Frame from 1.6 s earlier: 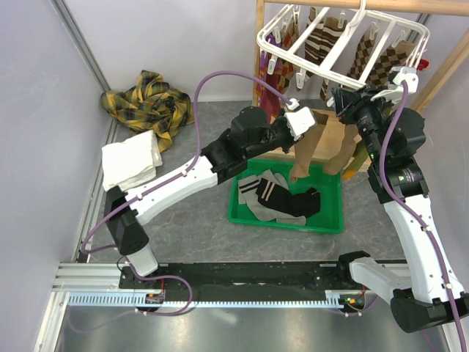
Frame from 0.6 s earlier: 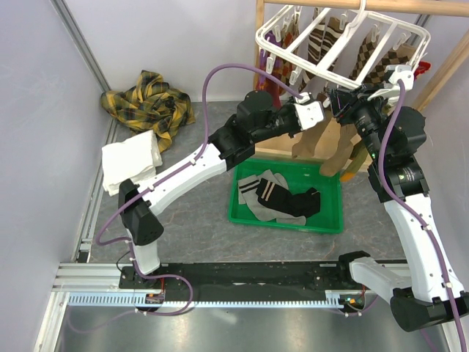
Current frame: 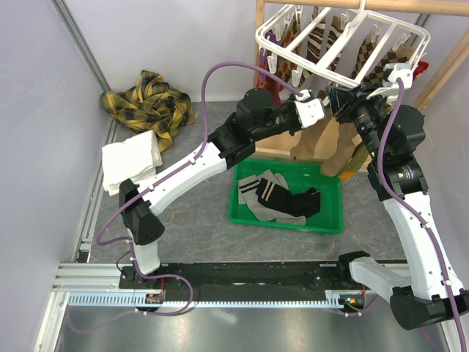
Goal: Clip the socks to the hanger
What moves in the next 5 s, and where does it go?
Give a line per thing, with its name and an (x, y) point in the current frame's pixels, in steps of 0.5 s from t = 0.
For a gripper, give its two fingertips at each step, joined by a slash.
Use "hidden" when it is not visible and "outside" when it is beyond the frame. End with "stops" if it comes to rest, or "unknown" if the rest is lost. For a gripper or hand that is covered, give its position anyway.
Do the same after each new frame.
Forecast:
tan sock: (312, 131) (312, 131) (311, 131) (310, 132) (316, 132) (318, 133) (322, 131) (323, 129) (322, 130) (335, 131) (349, 132)
white clip hanger: (342, 45) (343, 44) (344, 45) (344, 45) (344, 45) (342, 46) (343, 46) (343, 46) (343, 46) (349, 43) (352, 42)
robot's left gripper: (322, 107)/(322, 107) (322, 107)/(322, 107) (322, 105)/(322, 105) (316, 110)/(316, 110) (307, 104)/(316, 123) (279, 86)/(296, 106) (285, 67)/(304, 84) (292, 65)/(306, 77) (299, 71)/(303, 73) (316, 86)/(319, 89) (323, 96)/(326, 99)
robot's right gripper: (330, 87)/(334, 87) (322, 92)/(333, 91) (318, 96)/(336, 95) (331, 90)/(354, 91) (329, 91)/(352, 92) (334, 93)/(358, 93) (332, 96)/(358, 94) (332, 96)/(357, 94) (327, 98)/(352, 94) (322, 97)/(347, 92) (317, 99)/(340, 94)

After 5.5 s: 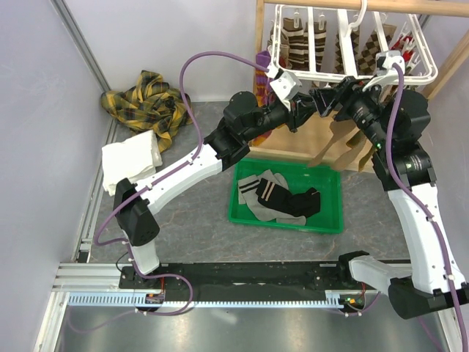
tan sock: (341, 134) (353, 132) (352, 135) (351, 134) (351, 133) (343, 139) (340, 138) (344, 135) (344, 135) (349, 137) (341, 138)
robot's left gripper: (321, 101)/(323, 105) (320, 100)/(323, 104) (320, 103)/(322, 107) (308, 121)/(322, 138) (263, 158)/(284, 164) (264, 192)/(279, 190) (266, 193)/(277, 190) (266, 191)/(268, 191) (264, 181)/(264, 181) (257, 190)/(271, 187) (253, 197)/(265, 193)
robot's right gripper: (313, 89)/(333, 87) (315, 82)/(326, 84) (318, 85)/(321, 86) (326, 78)/(326, 78) (326, 80)/(326, 80) (326, 82)/(326, 82) (326, 83)/(326, 83) stops

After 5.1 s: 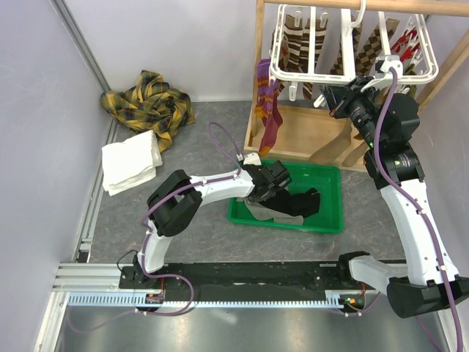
tan sock: (339, 138) (352, 136) (343, 136) (348, 136) (340, 138) (350, 136) (340, 138) (351, 136) (340, 139) (344, 142) (338, 141)
black sock with striped cuff: (281, 198) (281, 198) (281, 198) (281, 198) (281, 198) (276, 191) (278, 158) (286, 140) (300, 137) (300, 131) (299, 129)
robot's left gripper: (253, 198)/(265, 193) (255, 194)/(265, 189) (263, 183)/(271, 180) (263, 184)/(270, 181) (261, 189)/(263, 189) (261, 168)/(261, 168) (272, 143)/(272, 143) (285, 118)/(285, 118) (300, 118)/(300, 118) (300, 108)/(300, 108) (300, 107)/(300, 107)
robot's right gripper: (325, 86)/(325, 86) (325, 87)/(325, 87) (325, 87)/(325, 87) (324, 87)/(324, 87) (324, 87)/(324, 87) (324, 87)/(324, 87) (325, 86)/(325, 86) (326, 85)/(326, 85) (321, 86)/(321, 86) (316, 88)/(316, 88) (316, 88)/(316, 88)

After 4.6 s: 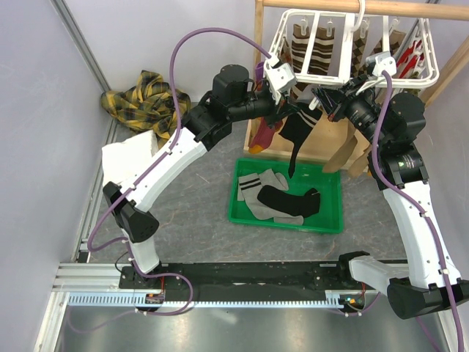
tan sock: (345, 142) (336, 141) (344, 142) (338, 142) (347, 140) (340, 128) (338, 127) (340, 126) (347, 132) (335, 129) (345, 133)
white clip hanger: (353, 48) (352, 48) (352, 48) (351, 48) (345, 41) (347, 40) (347, 40) (347, 40) (346, 40) (345, 40) (350, 39)
black sock with striped cuff: (300, 130) (299, 129) (300, 123) (300, 123) (304, 122) (310, 126) (308, 122) (308, 116) (313, 120) (305, 115) (313, 122)
robot's left gripper: (300, 108)/(300, 108) (300, 107)/(300, 107) (301, 103)/(301, 103) (306, 101)/(306, 101) (306, 99)/(306, 99) (294, 99)/(301, 109) (272, 96)/(289, 112) (274, 79)/(293, 93) (284, 78)/(302, 90) (286, 72)/(294, 76) (296, 85)/(299, 88)
robot's right gripper: (316, 88)/(316, 88) (316, 88)/(316, 88) (316, 89)/(316, 89) (315, 89)/(316, 89) (304, 102)/(320, 94) (310, 101)/(332, 93) (320, 99)/(347, 92) (319, 102)/(348, 96) (318, 104)/(347, 96) (317, 105)/(347, 98) (306, 106)/(333, 98)

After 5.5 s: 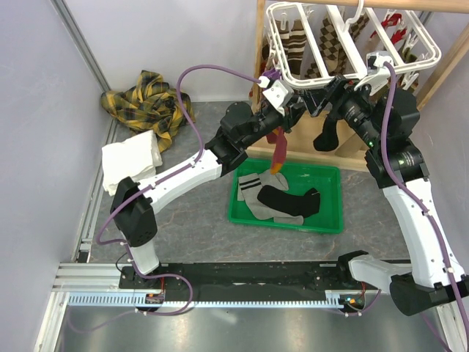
black sock with striped cuff: (291, 202) (291, 202) (291, 202) (291, 202) (291, 202) (291, 202) (291, 202) (293, 201) (296, 201) (287, 201) (277, 201)
robot's left gripper: (310, 99)/(313, 102) (313, 100)/(316, 103) (315, 103)/(318, 106) (309, 110)/(321, 123) (287, 146)/(299, 166) (265, 177)/(277, 186) (259, 189)/(269, 193) (259, 195)/(264, 197) (272, 192)/(272, 192) (313, 162)/(313, 162) (260, 187)/(260, 187)
robot's right gripper: (302, 90)/(323, 89) (303, 94)/(317, 94) (305, 95)/(312, 94) (312, 91)/(312, 91) (313, 91)/(313, 91) (314, 93)/(314, 93) stops

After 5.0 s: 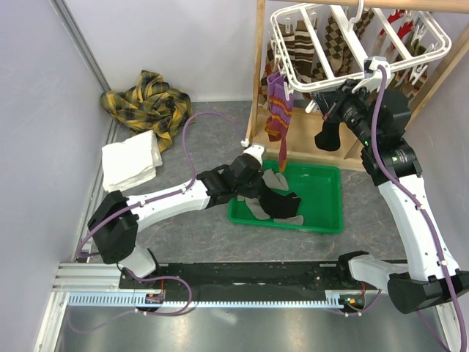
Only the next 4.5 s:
black sock with striped cuff: (276, 201) (290, 180) (301, 163) (290, 181) (284, 193) (284, 193) (284, 193) (284, 193) (281, 193) (277, 193)
robot's left gripper: (260, 187)/(260, 187) (252, 173)/(252, 173) (316, 156)/(316, 156) (263, 187)/(263, 187) (246, 183)/(260, 187) (294, 174)/(307, 187) (305, 183)/(312, 192) (301, 188)/(305, 193) (297, 196)/(297, 196) (291, 181)/(291, 181)

